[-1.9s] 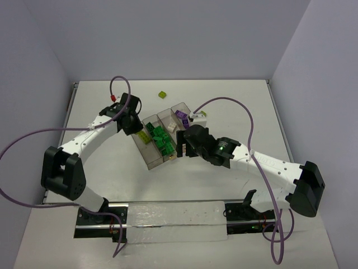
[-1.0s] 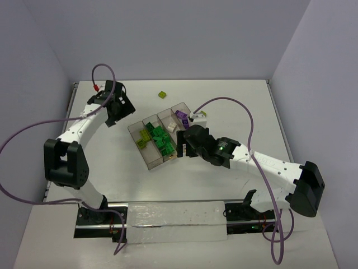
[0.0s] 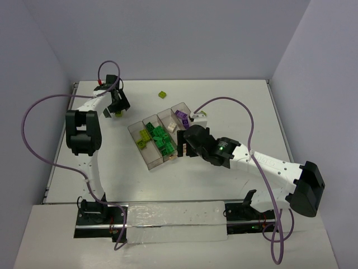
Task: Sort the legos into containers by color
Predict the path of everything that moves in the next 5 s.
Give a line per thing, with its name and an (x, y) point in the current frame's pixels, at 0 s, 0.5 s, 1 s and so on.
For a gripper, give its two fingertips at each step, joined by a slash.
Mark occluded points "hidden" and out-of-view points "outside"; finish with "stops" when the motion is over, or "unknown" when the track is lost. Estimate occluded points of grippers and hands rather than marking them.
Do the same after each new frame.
lime green square brick: (119, 114) (118, 114) (118, 114) hidden hidden (151, 152) stops
robot's left gripper: (111, 117)/(125, 110) (115, 116)/(123, 112) (114, 116)/(119, 113) (131, 135)/(136, 133) (140, 145)/(145, 143) (138, 144)/(152, 139) (143, 116)/(158, 111) (145, 92)/(162, 89) (153, 93)/(169, 91) (156, 99)/(169, 96) (156, 100)/(169, 96)

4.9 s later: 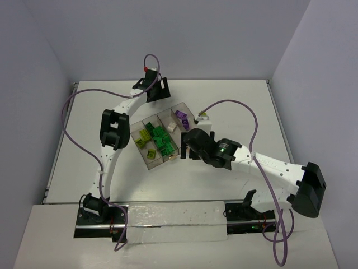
lime green square brick: (202, 114) (202, 114) (202, 114) (202, 114) (202, 114) hidden hidden hidden (145, 149) stops
robot's left gripper: (156, 100)/(170, 96) (147, 82)/(162, 77) (124, 98)/(141, 92) (114, 104)/(132, 97) (112, 106)/(130, 100) (111, 106)/(129, 100) (103, 108)/(121, 100) (101, 109)/(120, 100) (103, 109)/(121, 101) (124, 99)/(142, 94) (145, 84)/(161, 81)
robot's right gripper: (183, 150)/(200, 149) (205, 126)/(222, 131) (202, 109)/(216, 115) (198, 111)/(209, 117) (200, 115)/(207, 118) (203, 112)/(209, 114) (164, 116)/(171, 116) (147, 146)/(153, 144) (139, 142)/(153, 138) (185, 121)/(200, 122) (197, 122)/(213, 125)

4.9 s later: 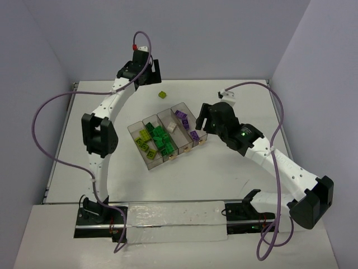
robot's left gripper: (142, 82)/(158, 80) (154, 93)/(168, 89) (160, 92)/(171, 86) (159, 92)/(170, 85) (153, 97)/(165, 89) (146, 99)/(159, 92) (147, 95)/(161, 90) (148, 96)/(162, 93) (146, 97)/(159, 94) (145, 100)/(158, 97) (142, 100)/(156, 96)
robot's right gripper: (197, 120)/(213, 123) (195, 125)/(210, 127) (192, 126)/(207, 128) (192, 126)/(206, 128) stops

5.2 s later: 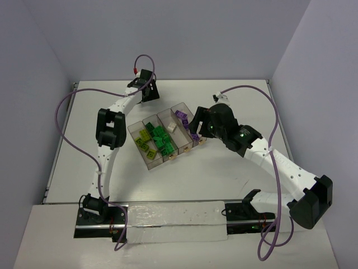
lime green square brick: hidden (156, 95) (156, 95) (156, 95) (155, 96) (150, 99) (142, 107) (140, 109) stops
robot's left gripper: (141, 102)/(154, 98) (140, 100)/(154, 96) (145, 94)/(158, 88) (146, 100)/(157, 93) (142, 101)/(153, 94) (137, 104)/(149, 97) (128, 112)/(140, 107) (122, 109)/(135, 103) (130, 108)/(143, 101) (133, 114)/(143, 108) (133, 112)/(138, 109)

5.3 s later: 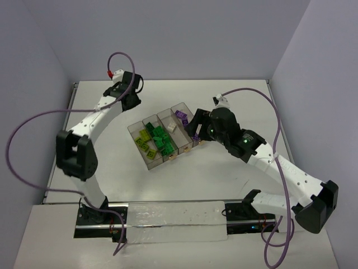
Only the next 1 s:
robot's left gripper: (129, 106)/(134, 103) (140, 134)/(146, 132) (136, 141)/(152, 135)

